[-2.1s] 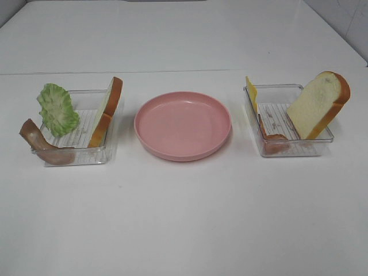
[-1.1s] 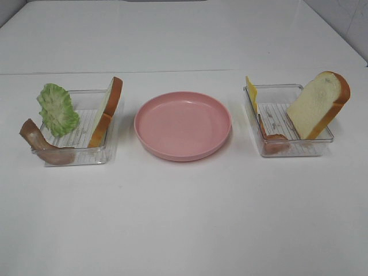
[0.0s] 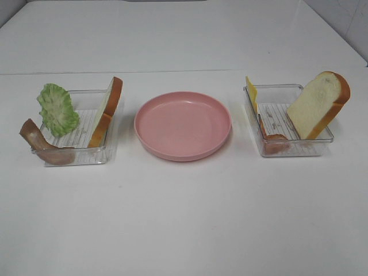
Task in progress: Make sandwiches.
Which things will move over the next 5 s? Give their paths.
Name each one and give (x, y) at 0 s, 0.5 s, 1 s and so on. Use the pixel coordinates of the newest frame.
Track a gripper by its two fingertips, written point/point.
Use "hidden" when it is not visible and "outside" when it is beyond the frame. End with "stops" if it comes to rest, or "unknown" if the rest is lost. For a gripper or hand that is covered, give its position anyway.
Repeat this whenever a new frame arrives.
left gripper: outside outside outside (4, 32)/(29, 30) (54, 61)/(90, 58) (80, 80)/(120, 84) (83, 96)/(121, 102) (86, 89)/(124, 94) (93, 91)/(122, 96) (100, 97)/(118, 101) (102, 93)/(116, 97)

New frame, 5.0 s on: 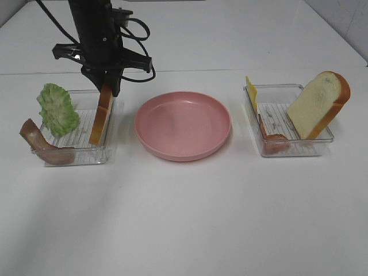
white bread slice: (102, 113) (113, 71) (170, 78) (186, 101) (187, 109) (187, 113) (186, 118) (182, 122) (181, 124) stops
left gripper: (102, 93)/(116, 97) (100, 48)/(118, 54) (148, 62)/(166, 60) (164, 88)/(181, 84) (161, 99)/(192, 87) (159, 107)/(197, 96) (156, 107)/(195, 109) (148, 92)/(186, 102) (119, 70)/(159, 77) (60, 43)/(104, 46) (5, 55)/(50, 56)

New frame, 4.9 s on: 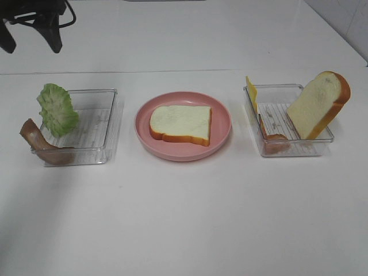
green lettuce leaf: (58, 110) (58, 110) (58, 110) (60, 112) (59, 111) (105, 46) (178, 43) (208, 76) (198, 98) (190, 105) (183, 113)
left gripper: (11, 53)/(57, 53) (10, 70)/(52, 72) (31, 96)/(70, 97) (48, 103)/(61, 106) (47, 100)/(58, 105) (89, 38)/(102, 41) (164, 37)/(176, 38) (197, 71)/(208, 72) (186, 90)/(199, 93) (174, 98)/(195, 98) (161, 106)/(192, 104)

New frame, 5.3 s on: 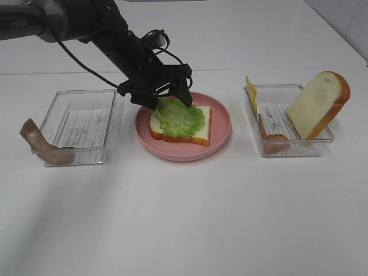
brown bacon strip: (45, 147) (45, 147) (45, 147) (45, 147) (45, 147) (45, 147) (47, 148) (49, 150) (55, 137) (98, 86) (158, 40)
left gripper: (155, 110)/(190, 106) (123, 90)/(163, 92) (81, 68)/(124, 76) (49, 88)/(92, 94) (17, 108)/(60, 112) (16, 123)/(55, 126) (30, 128)/(56, 131) (40, 129)/(47, 131) (46, 116)/(52, 118) (88, 65)/(94, 65) (147, 23)/(153, 21)

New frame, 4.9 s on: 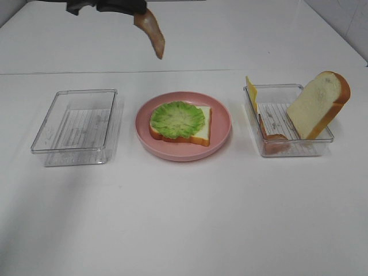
brown bacon strip: (151, 32) (203, 94) (196, 107) (183, 113) (170, 118) (167, 120) stops
left gripper: (140, 14)/(145, 12) (194, 78)/(200, 75) (184, 93)/(190, 90) (164, 98)/(170, 96) (144, 99)/(160, 97) (108, 73)/(148, 73) (53, 41)/(103, 47) outside outside outside outside

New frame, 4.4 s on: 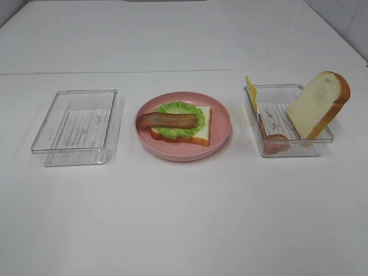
pinkish bacon strip: (272, 140) (272, 140) (272, 140) (272, 140) (272, 140) (272, 140) (274, 138) (274, 137) (272, 111) (240, 100) (197, 97)
right gripper: outside outside (354, 89)/(367, 89) (312, 87)/(345, 86) (263, 102)/(296, 97) (254, 122)/(282, 119) (259, 128)/(277, 124) (264, 129)/(273, 125) (268, 103)/(274, 100) (238, 90)/(243, 89) (195, 84)/(200, 85)

